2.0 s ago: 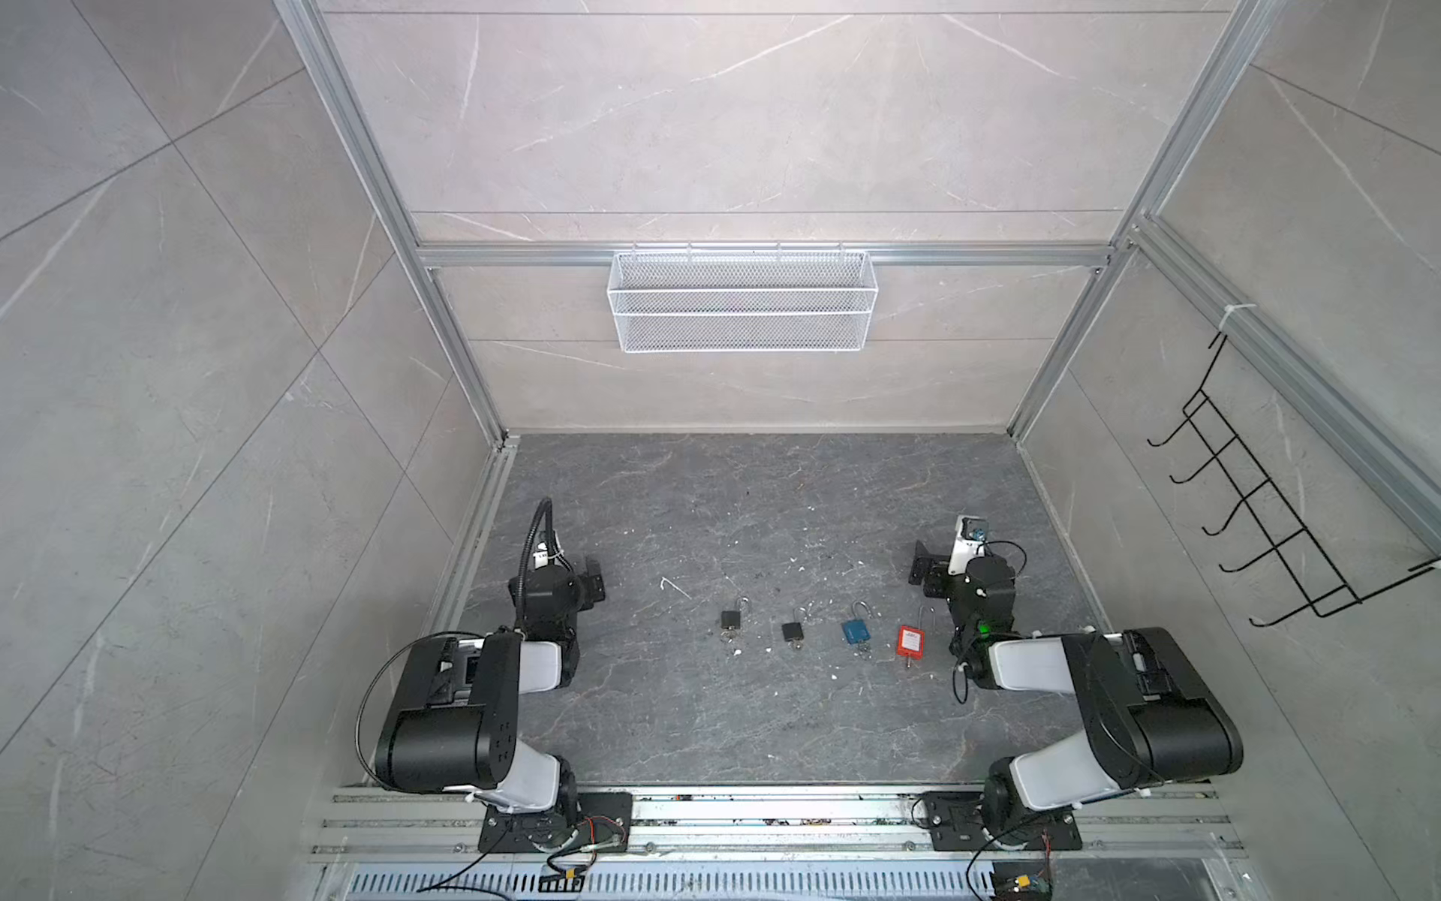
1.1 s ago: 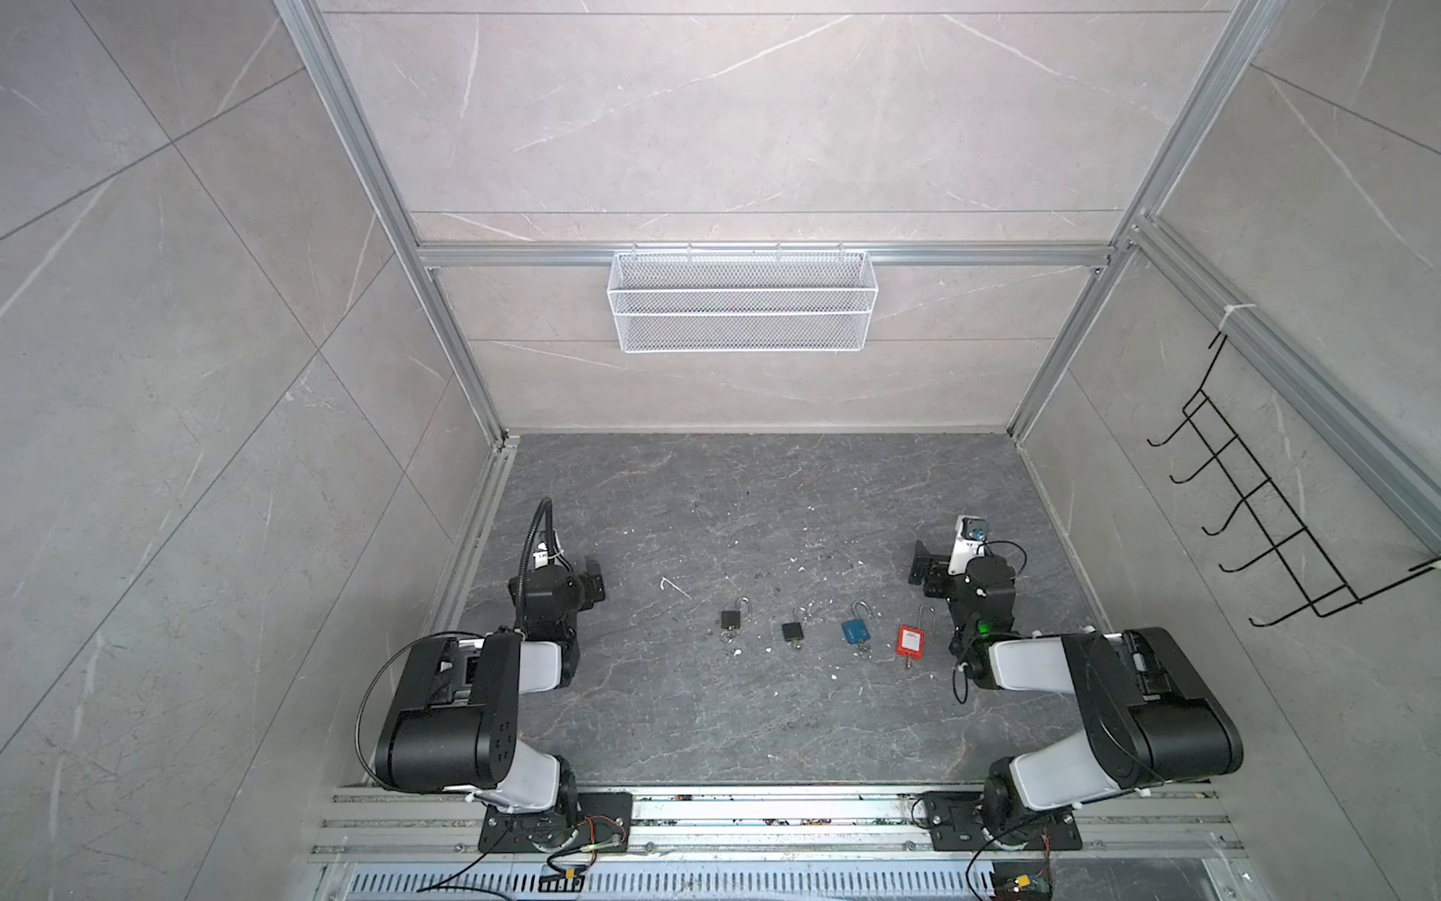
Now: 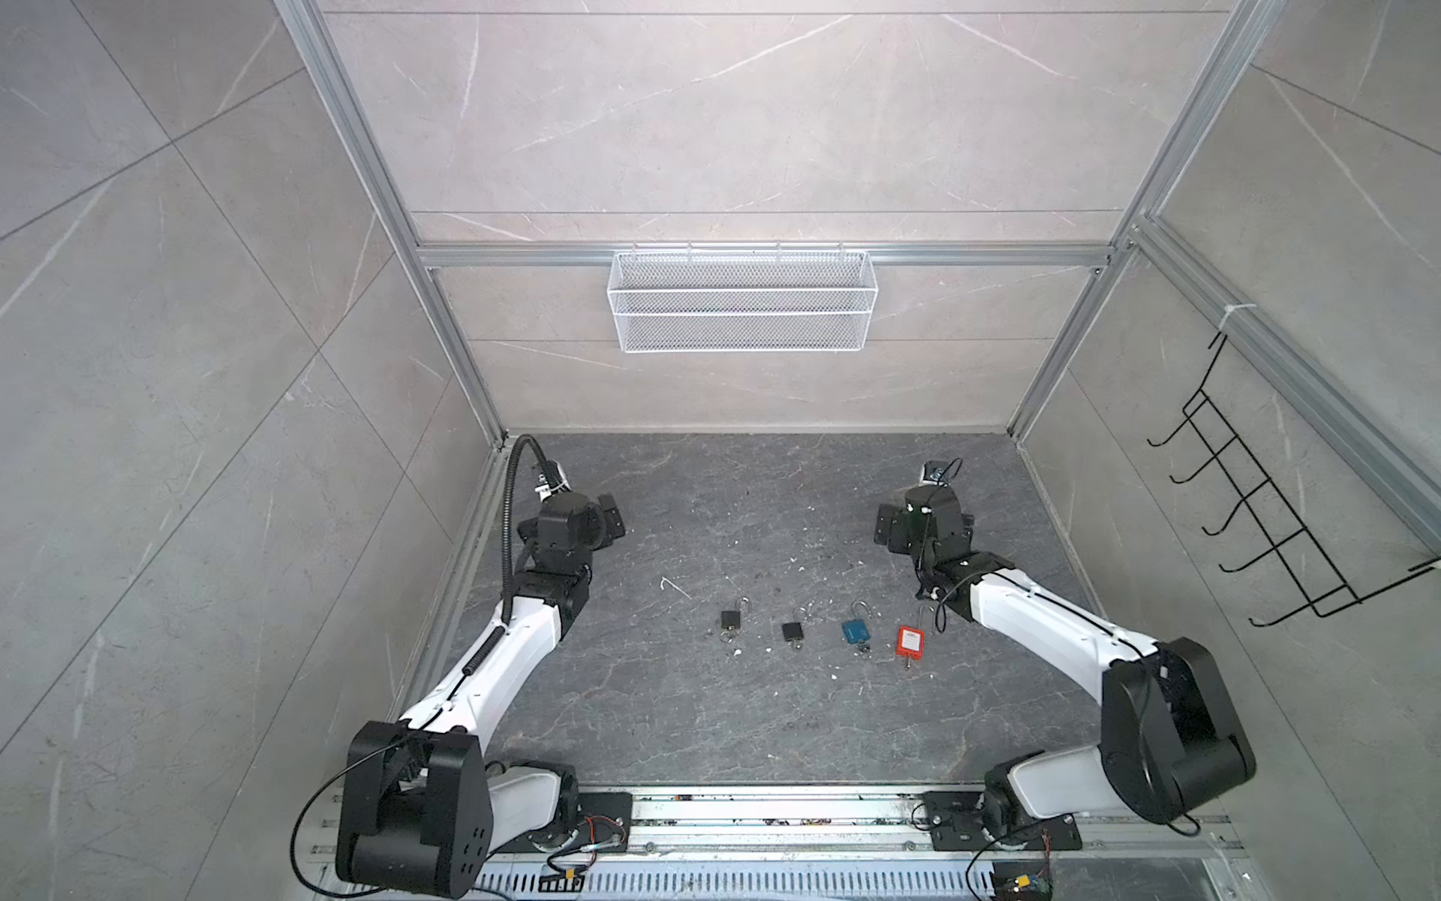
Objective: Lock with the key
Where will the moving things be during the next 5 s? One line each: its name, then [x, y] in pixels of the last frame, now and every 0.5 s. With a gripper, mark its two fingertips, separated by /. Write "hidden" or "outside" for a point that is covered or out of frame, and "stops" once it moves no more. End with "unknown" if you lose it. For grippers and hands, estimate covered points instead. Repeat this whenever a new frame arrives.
red padlock: [910, 637] [910, 637] [910, 637] [910, 637] hidden hidden hidden hidden [815, 606] stops
left gripper: [617, 520]/[554, 536] [705, 588]/[678, 559] [725, 597]/[703, 568] [731, 600]/[710, 569] [737, 604]/[719, 572] [738, 604]/[720, 572] [751, 598]/[735, 571] [771, 590]/[758, 568] [790, 582]/[780, 566] [797, 571]/[789, 561] [798, 567]/[792, 559]
right gripper: [878, 534]/[930, 543] [901, 606]/[939, 617] [896, 640]/[930, 649] [889, 640]/[925, 651] [891, 642]/[922, 650] [895, 642]/[920, 647] [876, 636]/[895, 637] [845, 626]/[858, 622] [815, 616]/[822, 608] [806, 614]/[813, 605] [802, 612]/[810, 603]

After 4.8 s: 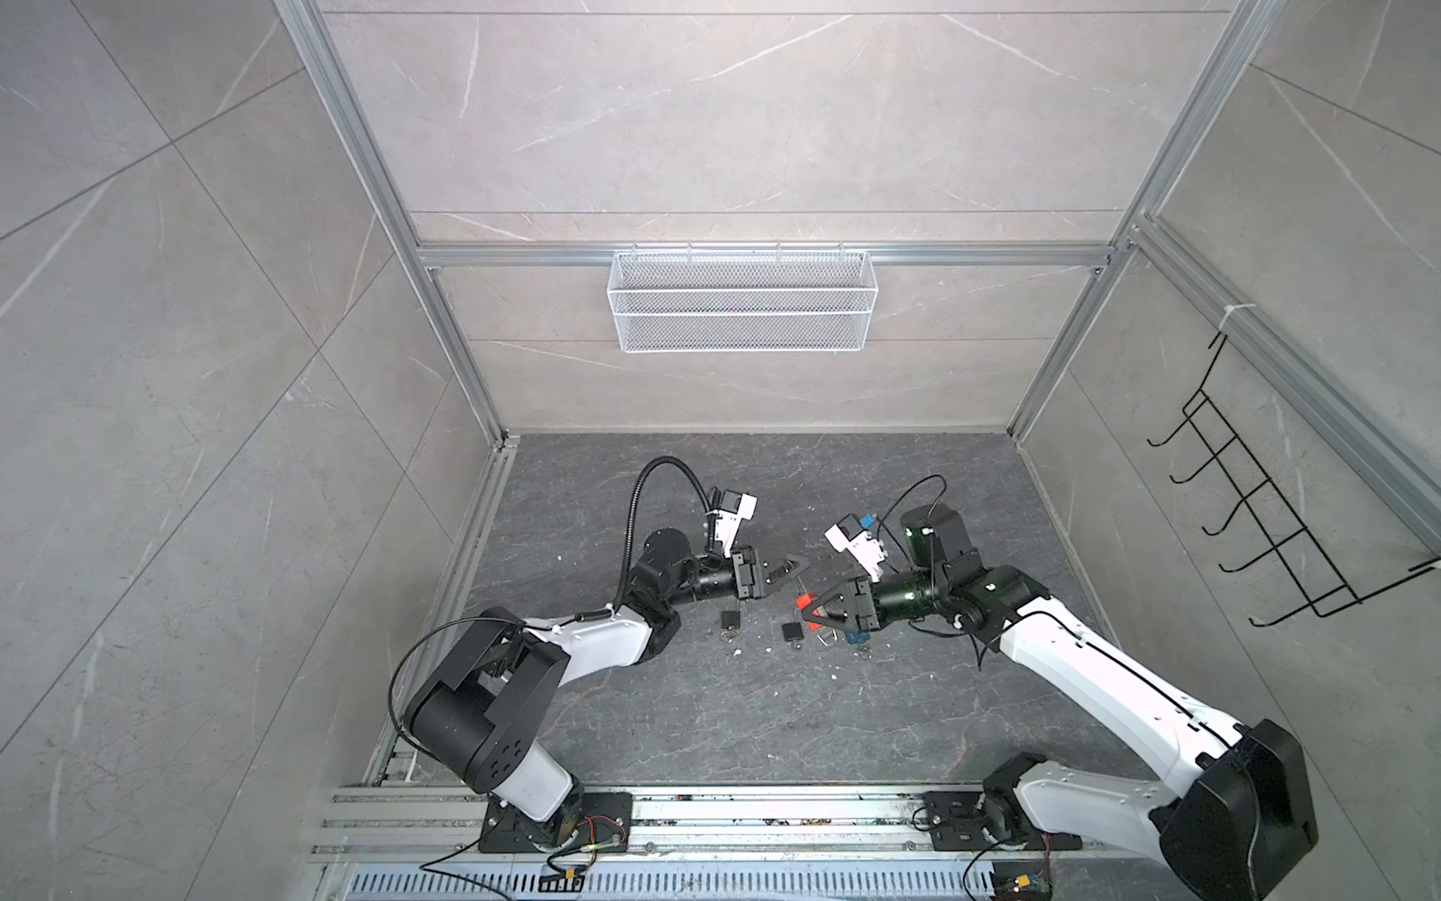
red padlock: [808, 606] [806, 604] [804, 601] [797, 596] [768, 566] [747, 542] [744, 537] [745, 536] [743, 536] [742, 548] [739, 555]
left gripper: [799, 565]/[793, 559] [797, 570]/[790, 560] [795, 574]/[788, 561] [791, 579]/[784, 564] [757, 554]/[752, 546] [733, 533]/[727, 524] [731, 529]/[724, 520] [731, 529]/[724, 520] [729, 527]/[723, 518] [721, 531]/[714, 523] [712, 535]/[707, 528]
right gripper: [804, 613]/[811, 604] [800, 610]/[808, 601] [797, 608]/[806, 599] [794, 606]/[800, 597] [794, 579]/[796, 568] [789, 542]/[802, 525] [770, 544]/[785, 524] [755, 551]/[766, 533] [750, 547]/[757, 541] [750, 559]/[755, 552] [750, 565]/[754, 559]

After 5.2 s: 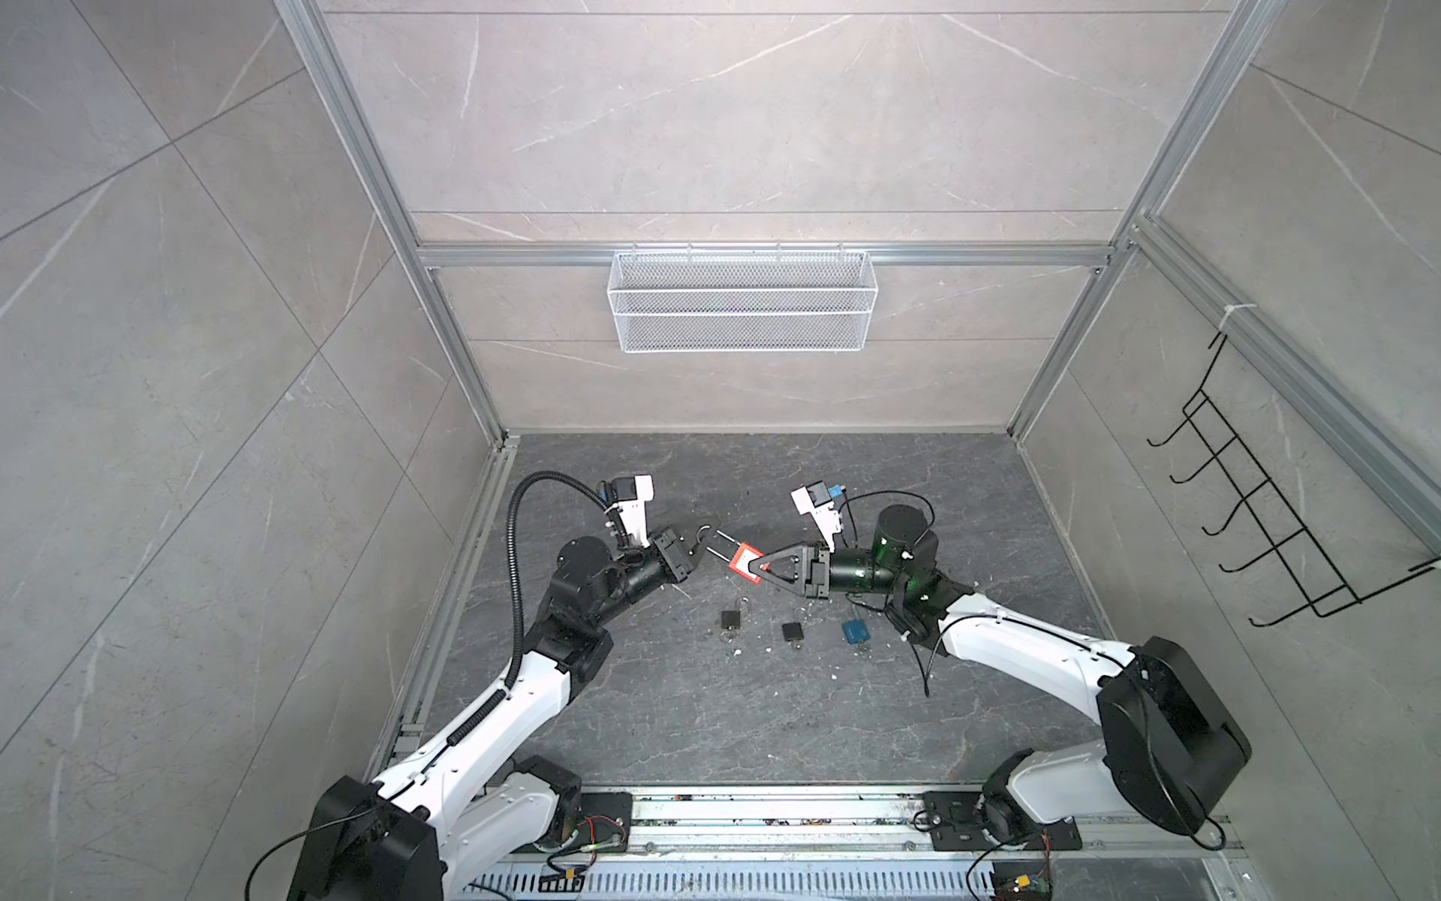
red padlock: [739, 556] [737, 551] [736, 546] [745, 540] [783, 535] [787, 558] [780, 566] [770, 561] [762, 549] stops
left gripper: [709, 536]/[705, 529] [709, 530]/[703, 524] [714, 528]/[707, 521] [716, 528]/[709, 521] [719, 537]/[708, 528] [761, 562]/[755, 549] [784, 567]/[781, 559] [775, 559]/[773, 552] [764, 547]/[762, 540] stops
right gripper: [750, 565]/[754, 559] [750, 562]/[752, 555] [749, 556]/[752, 550] [756, 549]/[761, 542] [792, 544]/[796, 537] [795, 567]/[800, 560] [787, 573]/[790, 566] [792, 569]/[795, 561] [796, 556]/[801, 546] [793, 543]/[797, 534] [788, 543]/[793, 534]

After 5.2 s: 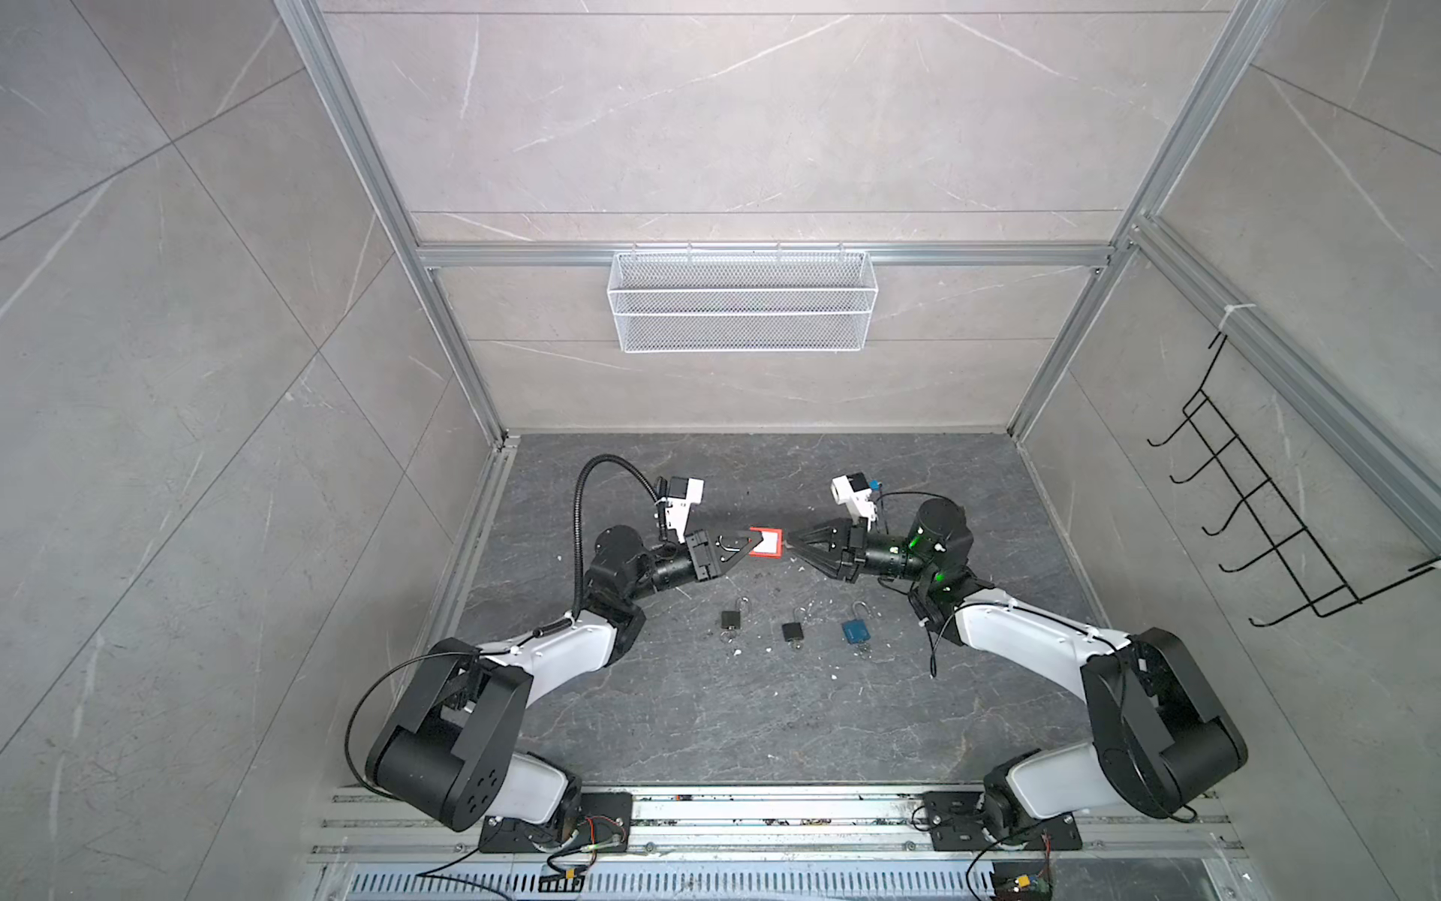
red padlock: [759, 543] [763, 541] [767, 541] [772, 548] [766, 546] [777, 557] [798, 573] [848, 582] [870, 594] [884, 609] [895, 624]
left gripper: [763, 541]/[761, 534] [765, 539]/[763, 532] [769, 538]/[767, 532] [774, 546]/[772, 539] [769, 543]/[766, 537] [781, 556]/[780, 549] [803, 570]/[803, 564] [852, 579]/[856, 573] [873, 593]/[879, 587] [887, 609]/[894, 605] [899, 625]/[906, 620]
right gripper: [786, 543]/[790, 534] [788, 543]/[790, 536] [795, 545]/[798, 538] [799, 555]/[801, 548] [809, 554]/[811, 548] [856, 569]/[860, 563] [904, 587]/[906, 581] [916, 612]/[920, 605] [922, 615]/[927, 608] [927, 610]/[931, 604] [928, 604]/[933, 598]

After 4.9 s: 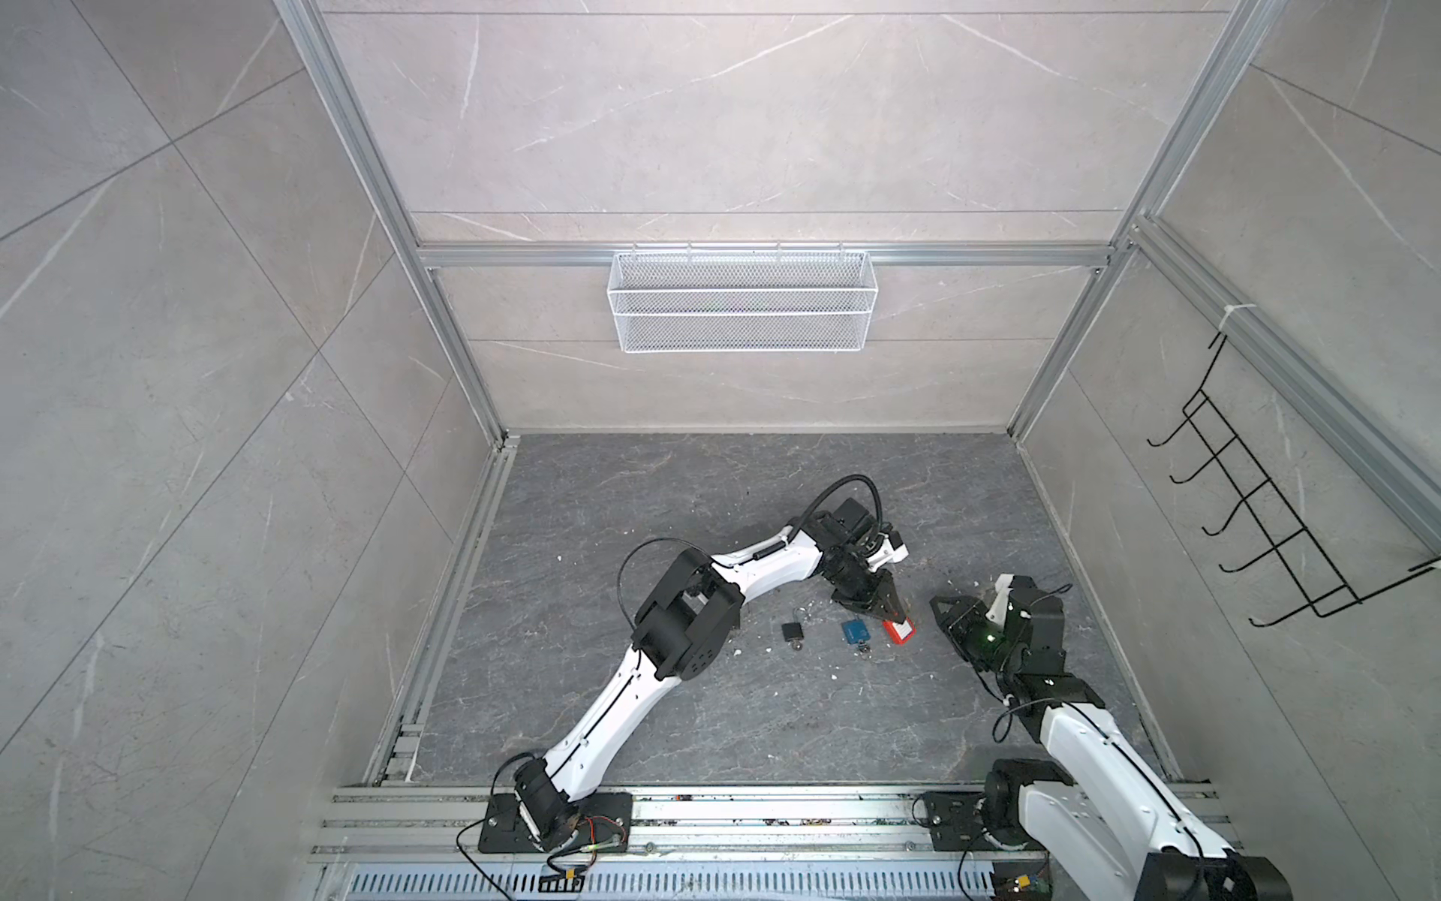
left gripper: [898, 624]/[905, 619] [901, 626]/[910, 622] [896, 606]/[921, 599] [851, 610]/[873, 595] [806, 614]/[824, 591] [771, 619]/[787, 590] [776, 627]/[794, 598] stops
right gripper: [930, 604]/[934, 597] [923, 606]/[928, 599] [921, 606]/[925, 599] [895, 614]/[906, 613] [869, 622]/[887, 627] [848, 629]/[871, 637] stops

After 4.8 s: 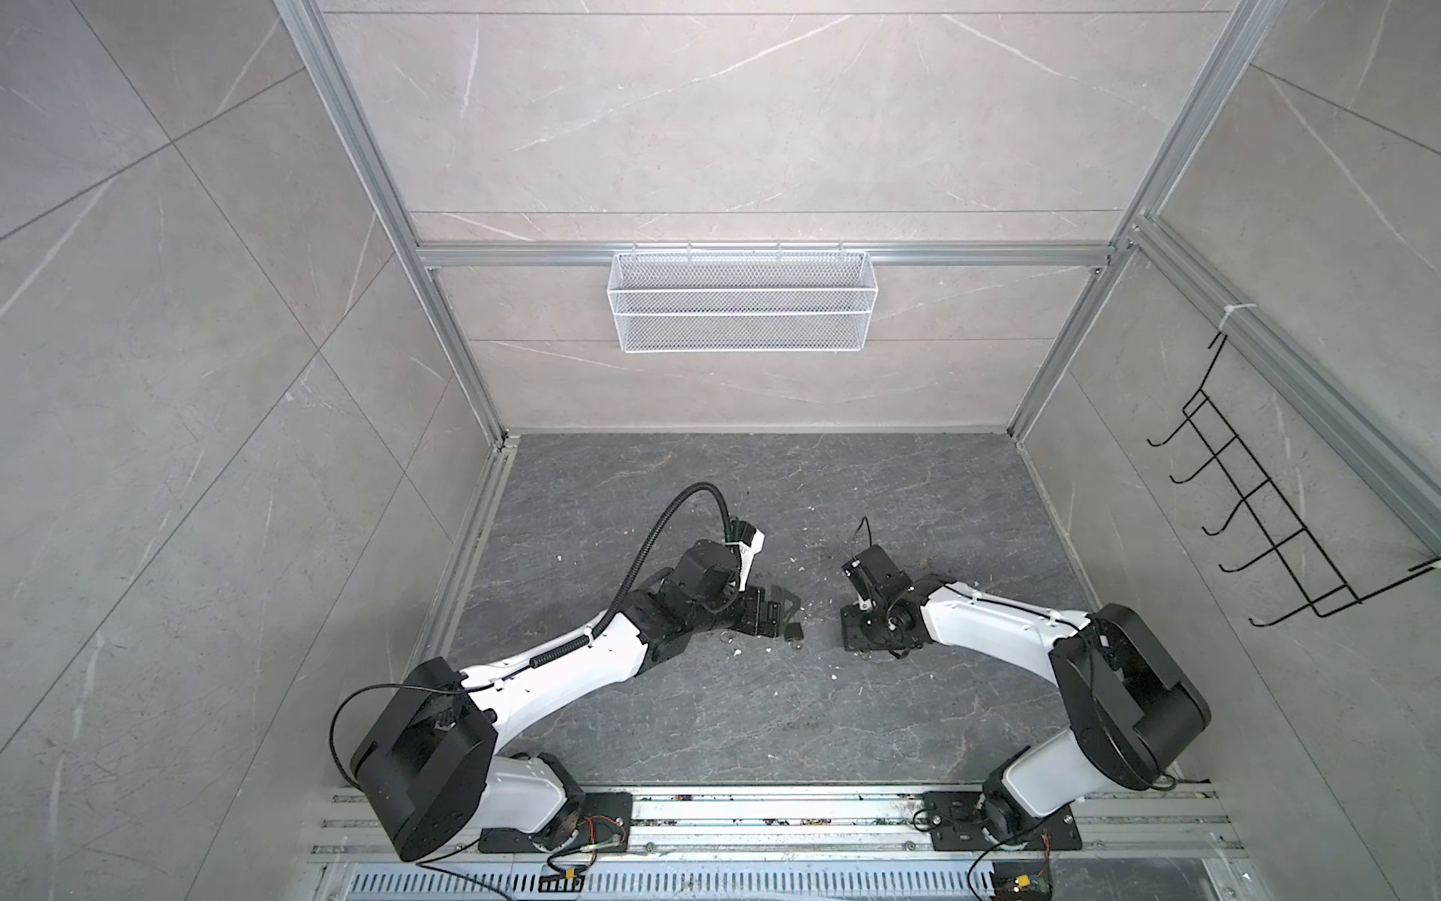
left gripper: [781, 628]/[802, 599] [781, 628]/[800, 599] [781, 628]/[799, 599] [778, 630]/[798, 601] [777, 631]/[796, 601] [778, 629]/[795, 601] [780, 622]/[795, 598] [784, 616]/[798, 594] [791, 613]/[804, 591] [795, 608]/[802, 592] [790, 601]/[793, 592]
right gripper: [844, 633]/[867, 635] [844, 633]/[867, 635] [844, 633]/[867, 635] [843, 633]/[865, 635] [842, 633]/[865, 635] [839, 634]/[860, 637] [816, 629]/[834, 632] [792, 626]/[808, 631] stops

